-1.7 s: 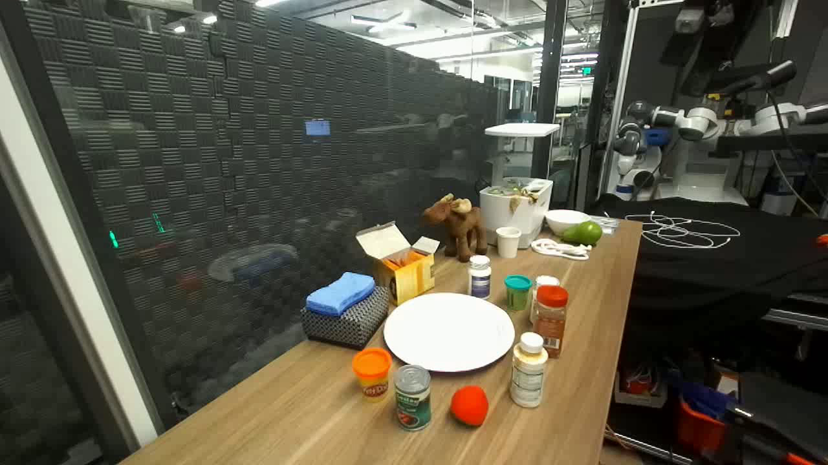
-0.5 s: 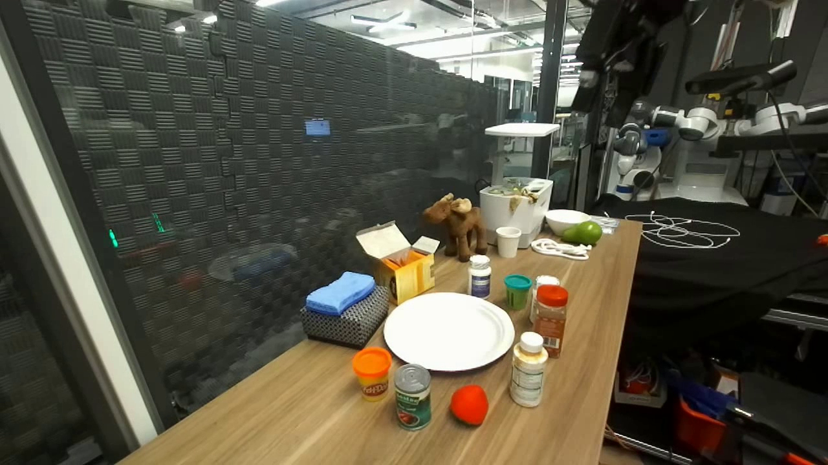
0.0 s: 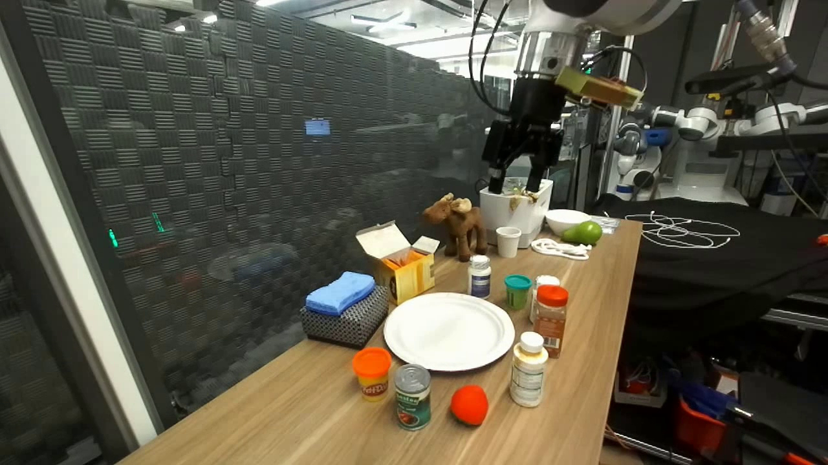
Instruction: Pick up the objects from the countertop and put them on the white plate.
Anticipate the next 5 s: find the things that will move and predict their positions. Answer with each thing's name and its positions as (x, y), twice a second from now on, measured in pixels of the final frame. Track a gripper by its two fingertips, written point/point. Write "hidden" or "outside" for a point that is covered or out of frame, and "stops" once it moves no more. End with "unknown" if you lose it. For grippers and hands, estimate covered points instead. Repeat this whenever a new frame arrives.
white pill bottle with blue label: (479, 276) (479, 276) (479, 276) (479, 276) (479, 276) (478, 275) (471, 273) (456, 272) (437, 278) (430, 293) (433, 301)
gripper: (532, 191)/(498, 193) (506, 230)/(473, 240) (501, 246)/(470, 260) (496, 251)/(465, 264) (501, 257)/(469, 269) (483, 266)/(467, 271) (486, 249)/(470, 254) (468, 230)/(451, 234) (447, 264)/(430, 271) (440, 276)/(424, 283) (444, 285)/(428, 294)

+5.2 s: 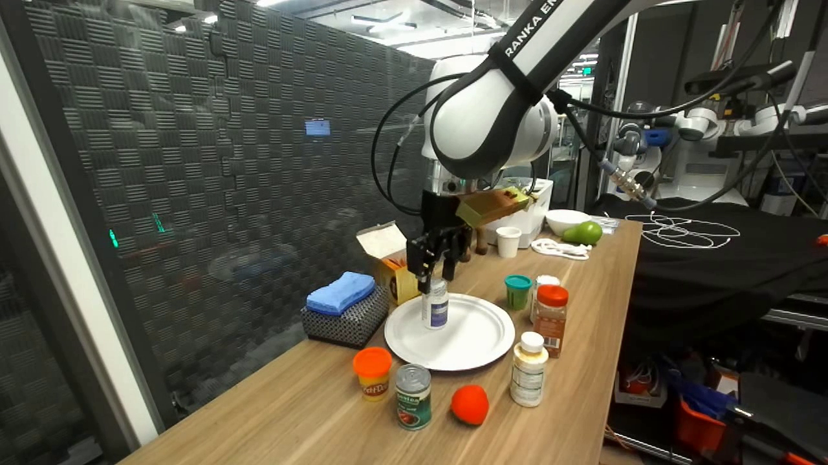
white pill bottle with white label: (543, 301) (543, 301) (543, 301) (543, 301) (543, 301) (543, 301) (543, 301) (535, 288) (504, 260) (475, 276) (467, 297)
gripper: (447, 281)/(426, 292) (470, 233)/(437, 244) (536, 223)/(499, 229) (572, 245)/(530, 252) (576, 256)/(531, 261) (566, 277)/(521, 282) (559, 287)/(526, 291) (549, 277)/(528, 279) (518, 236)/(497, 238) (488, 259)/(467, 262) (478, 286)/(459, 290)

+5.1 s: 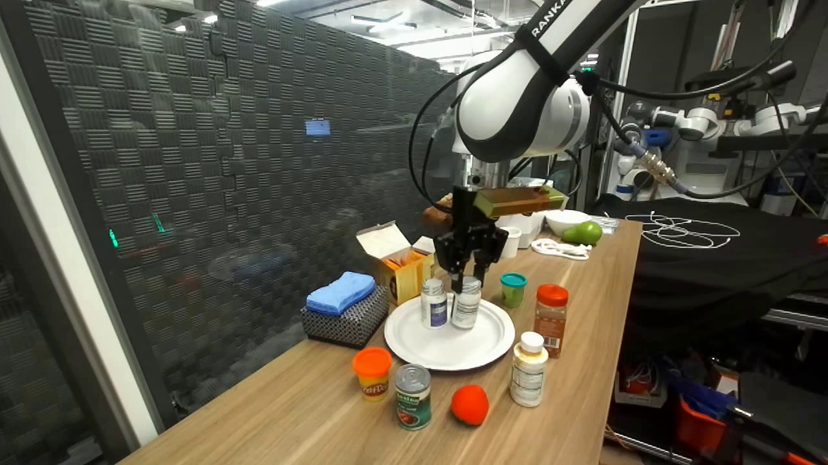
green Play-Doh tub with teal lid: (512, 289) (512, 289) (512, 289) (512, 289) (512, 289) (512, 289) (512, 289) (512, 285) (511, 272) (504, 282) (496, 301)
gripper: (477, 287)/(459, 292) (475, 282)/(454, 289) (488, 244)/(450, 249) (538, 235)/(500, 238) (544, 251)/(507, 255) (536, 265)/(500, 270) (532, 278)/(496, 285) (525, 288)/(502, 293) (523, 273)/(503, 278) (514, 273)/(493, 277) (504, 300)/(484, 307)

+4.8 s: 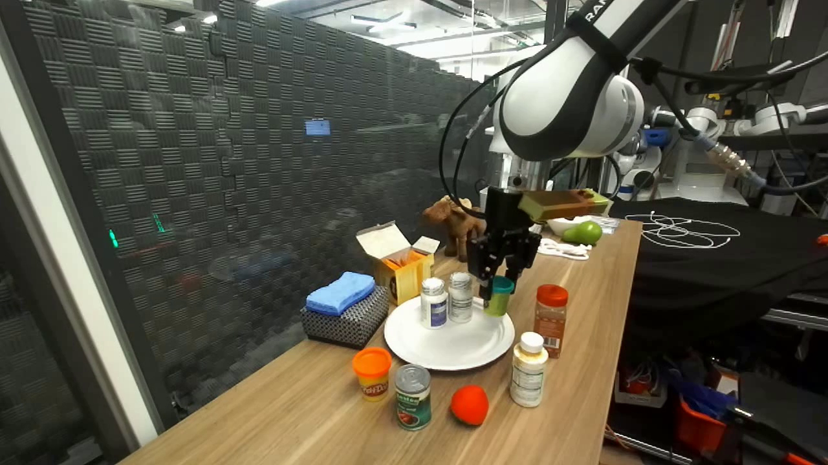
green Play-Doh tub with teal lid: (498, 296) (493, 308) (489, 315) (483, 315) stops
gripper: (508, 292)/(487, 298) (502, 304)/(482, 312) (498, 309)/(479, 318) (493, 304)/(475, 312) (500, 296)/(469, 309) (504, 277)/(470, 287) (523, 241)/(487, 247) (523, 252)/(488, 259) (541, 256)/(505, 271) (560, 275)/(526, 296) (567, 292)/(544, 309)

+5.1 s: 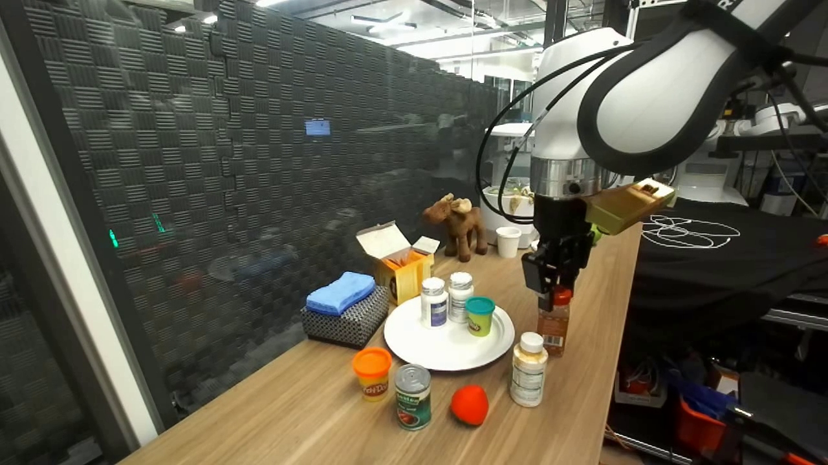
spice jar with red lid: (552, 320) (547, 307) (501, 278) (461, 289) (449, 304) stops
gripper: (565, 296)/(546, 309) (562, 285)/(543, 297) (519, 253)/(495, 266) (472, 256)/(449, 269) (457, 290)/(436, 303) (463, 280)/(444, 292) (466, 275)/(440, 291) (466, 265)/(430, 285) (485, 271)/(443, 288) (513, 325)/(459, 339) (539, 322)/(482, 329)

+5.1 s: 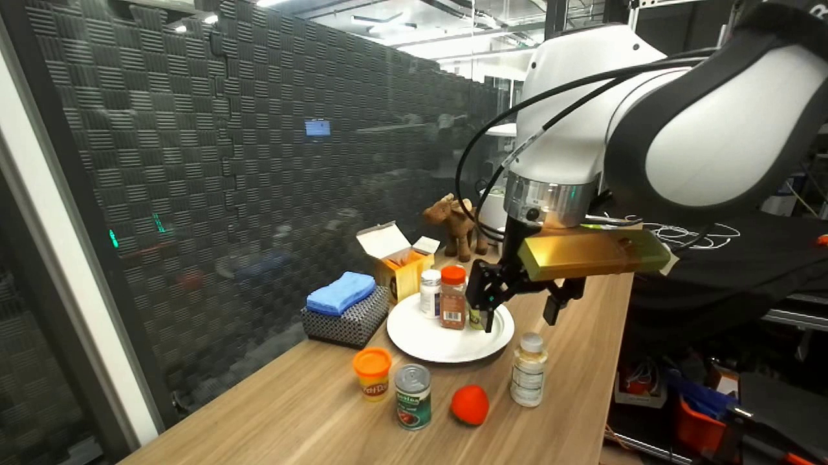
cream supplement bottle with white cap: (528, 371) (528, 371) (533, 374) (534, 377) (533, 377) (533, 377) (530, 375) (501, 342) (459, 299) (432, 295) (423, 305)
gripper: (545, 321)/(487, 329) (550, 328)/(504, 335) (533, 339)/(521, 342) (539, 342)/(521, 346) (559, 337)/(507, 352) (558, 343)/(505, 360) (541, 354)/(520, 360) (519, 329)/(499, 333) (471, 274)/(453, 276) (441, 280)/(424, 282) (431, 289)/(415, 291)

